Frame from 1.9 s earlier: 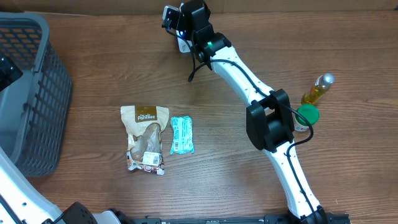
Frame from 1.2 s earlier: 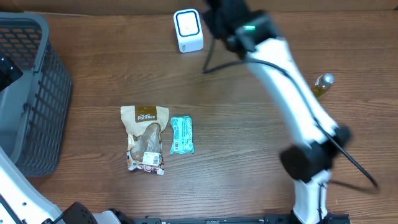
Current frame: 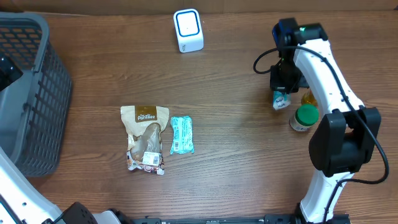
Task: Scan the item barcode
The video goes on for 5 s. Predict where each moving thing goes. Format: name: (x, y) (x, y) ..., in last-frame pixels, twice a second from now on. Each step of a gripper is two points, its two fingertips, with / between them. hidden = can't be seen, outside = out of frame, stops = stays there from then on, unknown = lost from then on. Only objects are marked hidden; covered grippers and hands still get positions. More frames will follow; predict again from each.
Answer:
robot's right gripper: (285, 93)/(286, 93) (284, 98)/(285, 98) (276, 99)/(283, 99) (271, 95)/(276, 95) (257, 102)/(263, 103) (198, 120)/(206, 119) (178, 133)/(194, 129) (174, 133)/(202, 128) (180, 122)/(195, 120) (176, 129)/(189, 128) (177, 131)/(193, 129)

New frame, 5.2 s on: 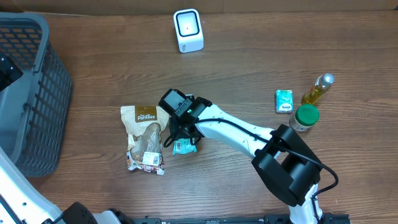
robot's right gripper: (177, 133)/(194, 130) (180, 132)/(180, 132) (177, 138)/(177, 138) (176, 139)/(176, 139) (176, 142)/(176, 142) (173, 151)/(173, 151) (173, 155)/(173, 155) (175, 144)/(175, 144) (190, 145)/(191, 145) (191, 145)/(191, 145) (190, 139)/(195, 139)

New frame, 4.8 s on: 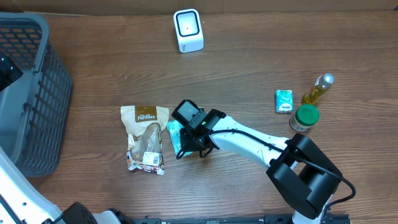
teal wipes packet with barcode: (180, 137) (185, 138) (185, 138) (187, 138) (187, 138) (187, 138) (187, 138) (187, 138) (187, 138) (189, 137) (200, 132)
robot's right gripper: (192, 144)/(192, 144) (194, 136)/(199, 136) (196, 136)/(196, 136) (172, 122)/(180, 121) (179, 127)/(183, 126) (203, 124)/(206, 124) (173, 129)/(179, 127) (190, 128)/(193, 127) (199, 125)/(199, 125) (170, 139)/(170, 139) (191, 123)/(193, 123)

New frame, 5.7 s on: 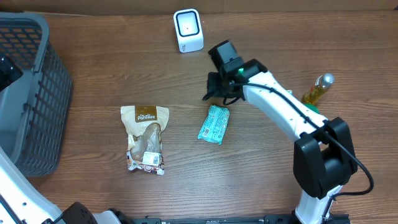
teal wipes packet with barcode: (214, 124) (214, 124) (214, 124) (214, 125) (212, 128) (209, 134) stops
robot's right gripper: (215, 89)/(220, 89) (223, 107)/(228, 107) (219, 120)/(221, 120) (225, 94)/(225, 94) (223, 108)/(223, 108) (214, 106)/(225, 106) (214, 114)/(237, 115) (217, 124)/(237, 126) (216, 124)/(230, 126) (216, 123)/(229, 124) (212, 125)/(224, 126)

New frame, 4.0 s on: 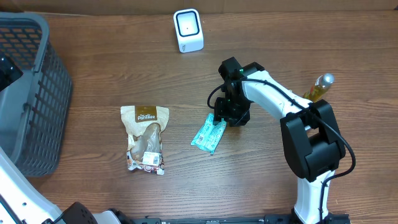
teal wipes packet with barcode: (209, 134) (209, 134) (209, 134) (208, 134) (207, 134) (207, 134) (207, 134) (207, 134) (207, 135) (205, 128) (205, 118)
robot's right gripper: (216, 124)/(230, 126) (216, 123)/(229, 124) (212, 125)/(224, 126) (208, 125)/(225, 125) (208, 124)/(223, 124) (207, 123)/(220, 123) (209, 122)/(221, 122) (210, 122)/(222, 122) (211, 124)/(220, 124) (212, 120)/(214, 120) (212, 106)/(213, 106)

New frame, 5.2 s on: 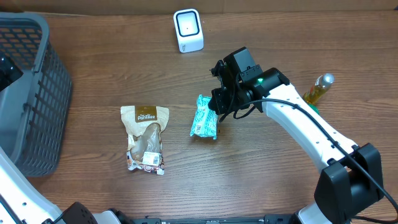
teal wipes packet with barcode: (205, 117) (205, 118) (204, 130) (204, 132) (203, 133) (203, 134) (201, 134) (201, 133) (200, 132) (205, 133) (207, 110)
robot's right gripper: (212, 106)/(213, 106) (212, 108)/(213, 107) (210, 121)/(213, 120) (210, 121)/(218, 120) (208, 131)/(218, 132) (208, 129)/(218, 131) (206, 133)/(214, 136) (205, 130)/(213, 132) (208, 128)/(212, 129) (212, 128)/(212, 128) (210, 95)/(210, 95)

